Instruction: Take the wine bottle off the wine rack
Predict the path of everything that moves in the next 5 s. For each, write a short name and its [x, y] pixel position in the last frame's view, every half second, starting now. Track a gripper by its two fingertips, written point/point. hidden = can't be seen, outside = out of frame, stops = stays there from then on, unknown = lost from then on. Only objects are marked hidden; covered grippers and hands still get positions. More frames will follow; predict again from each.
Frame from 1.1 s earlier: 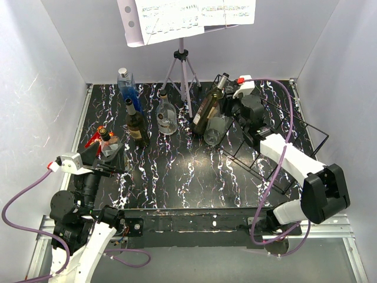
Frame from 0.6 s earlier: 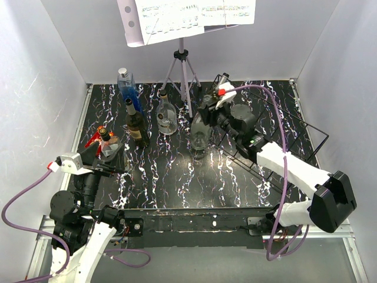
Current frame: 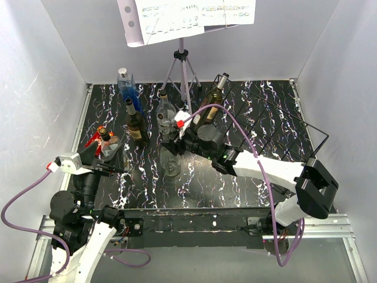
dark labelled wine bottle: [209, 108] [209, 108] [209, 108] [209, 108] [209, 108] [209, 108] [209, 108] [209, 108] [210, 107] [210, 108] [211, 144]
robot's right gripper: [161, 140]/[165, 134] [156, 143]/[161, 136] [158, 121]/[169, 112] [203, 77]/[218, 79] [213, 81]/[227, 84] [213, 83]/[225, 86] [215, 83]/[225, 87] [217, 84]/[222, 86] [218, 82]/[223, 84] [213, 85]/[218, 84] [209, 129]/[213, 124]

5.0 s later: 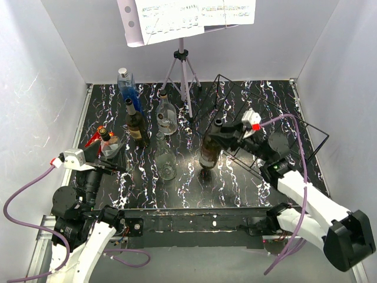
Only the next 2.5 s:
dark labelled wine bottle: [211, 146] [214, 166] [214, 168] stops
robot's left gripper: [100, 140]/[124, 142] [101, 140]/[125, 143] [102, 140]/[126, 143] [103, 139]/[127, 142] [117, 141]/[138, 147] [127, 147]/[144, 154]
robot's right gripper: [209, 131]/[213, 126] [212, 155]/[214, 148] [212, 157]/[214, 150] [217, 150]/[228, 134] [241, 154]/[260, 152] [253, 160]/[272, 161]

